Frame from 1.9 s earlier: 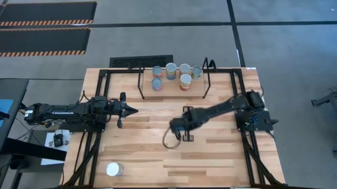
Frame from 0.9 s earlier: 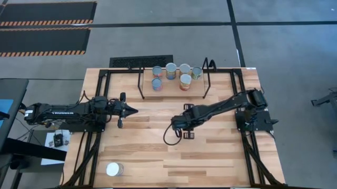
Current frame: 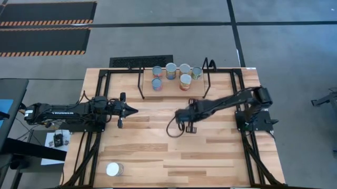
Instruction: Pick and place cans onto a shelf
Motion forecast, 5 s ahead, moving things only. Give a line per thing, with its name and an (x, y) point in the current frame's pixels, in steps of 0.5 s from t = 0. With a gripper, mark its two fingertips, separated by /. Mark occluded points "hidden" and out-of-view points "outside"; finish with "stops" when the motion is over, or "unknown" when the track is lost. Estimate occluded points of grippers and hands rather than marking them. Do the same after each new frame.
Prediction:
small can with grey lid: (193, 104) hidden hidden hidden hidden (197, 84) stops
robot's left gripper: (138, 111)/(138, 111) (138, 111)/(138, 111) (138, 111)/(138, 111) (138, 111)/(138, 111) (138, 111)/(138, 111) (138, 115)/(138, 115) (136, 124)/(136, 124) (130, 133)/(130, 133) (124, 149)/(124, 150) (111, 174)/(110, 175) (112, 170)/(110, 174)
robot's right gripper: (189, 116)/(189, 115) (192, 95)/(192, 95) (195, 88)/(195, 88) (194, 86)/(195, 85) (194, 88)/(195, 85) (176, 108)/(176, 107) (167, 120)/(167, 120) stops

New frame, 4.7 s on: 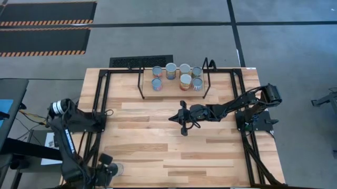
tall can with white lid: (115, 169) (118, 162) (119, 157) (122, 151) (138, 134) (162, 109) (170, 90) (171, 85) (171, 83) stops
robot's left gripper: (109, 175)/(108, 177) (113, 166)/(112, 169) (118, 158)/(117, 162) (119, 156)/(118, 157) (131, 140)/(131, 140) (159, 112)/(159, 112) (166, 90)/(166, 90) (170, 85)/(170, 85) (169, 83)/(169, 83) stops
robot's right gripper: (168, 120)/(168, 119) (168, 120)/(168, 119) (168, 120)/(168, 119) (168, 120)/(168, 120) (172, 125)/(172, 124) (184, 132)/(184, 132) (187, 129)/(187, 129) stops

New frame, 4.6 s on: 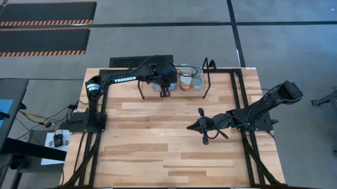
robot's left gripper: (169, 83)/(169, 83) (170, 82)/(170, 83) (170, 82)/(171, 83) (177, 81)/(177, 81) (168, 93)/(168, 93) (149, 99)/(149, 99) (142, 103)/(142, 103) (135, 106)/(135, 106) (131, 102)/(131, 102) stops
robot's right gripper: (187, 129)/(187, 128) (187, 129)/(187, 128) (187, 129)/(187, 128) (187, 129)/(187, 129) (187, 121)/(187, 121) (200, 113)/(200, 113) (206, 107)/(206, 107) (212, 102)/(212, 102) (211, 99)/(211, 99) (213, 93)/(213, 93) (213, 93)/(213, 93)

